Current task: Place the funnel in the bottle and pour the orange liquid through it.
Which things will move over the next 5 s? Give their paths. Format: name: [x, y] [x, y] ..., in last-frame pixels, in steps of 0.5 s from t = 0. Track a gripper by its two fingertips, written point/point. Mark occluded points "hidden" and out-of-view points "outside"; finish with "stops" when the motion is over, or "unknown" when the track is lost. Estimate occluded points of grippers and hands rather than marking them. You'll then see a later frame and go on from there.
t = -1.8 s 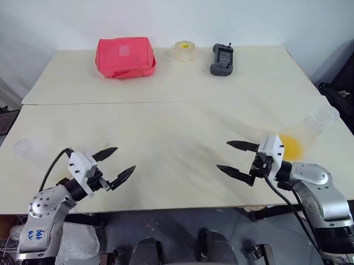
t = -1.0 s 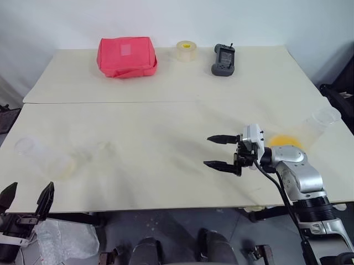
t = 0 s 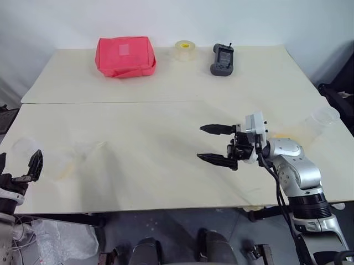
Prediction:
small translucent conical flask: [47, 158] [44, 158] [56, 124] [130, 116] [191, 130] stops
left gripper: [5, 153]/[40, 150] [14, 149]/[39, 146] [35, 109]/[54, 113] [121, 99]/[132, 109] [189, 115]/[195, 129] [189, 116]/[196, 138] [152, 104]/[163, 126] [79, 124]/[101, 136] [65, 167]/[90, 169] [82, 156]/[99, 159] [93, 148]/[98, 148]
right gripper: [200, 128]/[197, 155] [204, 128]/[200, 155] [212, 126]/[206, 152] [222, 129]/[213, 154] [230, 131]/[219, 156] [234, 132]/[222, 157] [233, 136]/[224, 162] [223, 135]/[218, 162] [212, 132]/[208, 160] [216, 135]/[211, 163] [220, 136]/[214, 164]

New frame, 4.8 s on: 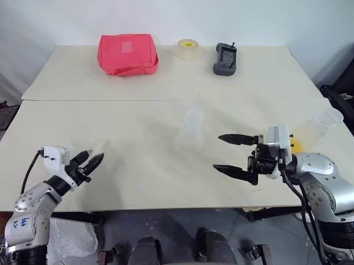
clear funnel: [88, 150] [104, 129] [141, 99] [172, 98] [184, 100] [191, 106] [195, 112] stops
left gripper: [91, 150]/[104, 153] [104, 129]/[107, 130] [137, 100]/[139, 103] [166, 97]/[167, 100] [177, 100]/[178, 103] [185, 105]/[185, 111] [192, 94]/[188, 111] [184, 72]/[182, 104] [156, 104]/[163, 122] [153, 125]/[155, 144] [153, 125]/[157, 144]
right gripper: [218, 137]/[213, 165] [223, 133]/[216, 161] [229, 131]/[219, 159] [235, 132]/[221, 160] [238, 132]/[222, 159] [239, 132]/[222, 158] [248, 133]/[228, 157] [273, 138]/[246, 156] [319, 157]/[282, 160] [345, 151]/[305, 149] [339, 134]/[303, 134]

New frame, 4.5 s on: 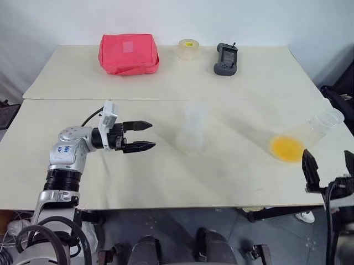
clear funnel: [195, 112] [194, 112] [192, 112] [188, 112] stops
large clear bottle: [303, 135] [300, 133] [297, 130] [276, 118] [242, 98] [219, 81] [220, 70] [224, 67] [221, 65] [222, 63] [222, 62]
orange liquid: [289, 149] [285, 147] [282, 145] [264, 133] [240, 109] [222, 91] [222, 81] [226, 76] [220, 75] stops
left gripper: [153, 125]/[155, 144] [153, 125]/[157, 144] [154, 124]/[158, 144] [153, 122]/[158, 143] [152, 118]/[156, 139] [151, 115]/[155, 138] [150, 115]/[154, 138] [150, 115]/[153, 137] [151, 113]/[155, 136] stops
right gripper: [345, 151]/[305, 149] [339, 134]/[303, 134] [334, 118]/[300, 118] [303, 95]/[273, 100] [240, 79]/[224, 99] [195, 72]/[192, 101] [190, 73]/[192, 101] [194, 74]/[197, 100] [191, 76]/[195, 102] stops

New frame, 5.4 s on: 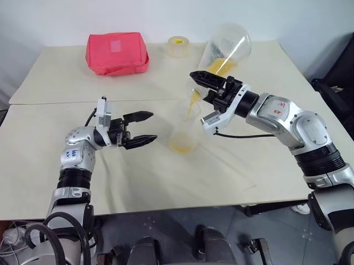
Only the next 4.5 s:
large clear bottle: [222, 57] [218, 56] [215, 56] [215, 56] [215, 53] [215, 56] [245, 60] [256, 113] [251, 114] [246, 115]
orange liquid: [218, 71] [204, 99] [187, 133] [183, 142] stops
left gripper: [154, 114]/[158, 136] [154, 114]/[158, 136] [155, 114]/[159, 136] [155, 114]/[159, 136] [155, 114]/[159, 136] [155, 113]/[160, 135] [155, 114]/[160, 135] [147, 112]/[157, 128] [145, 110]/[156, 127] [144, 109]/[155, 125]
right gripper: [190, 74]/[197, 98] [186, 76]/[196, 99] [184, 77]/[194, 98] [184, 78]/[195, 99] [184, 76]/[194, 97] [183, 76]/[192, 98] [233, 39]/[211, 55] [282, 87]/[252, 91] [280, 80]/[250, 88] [277, 73]/[248, 84]

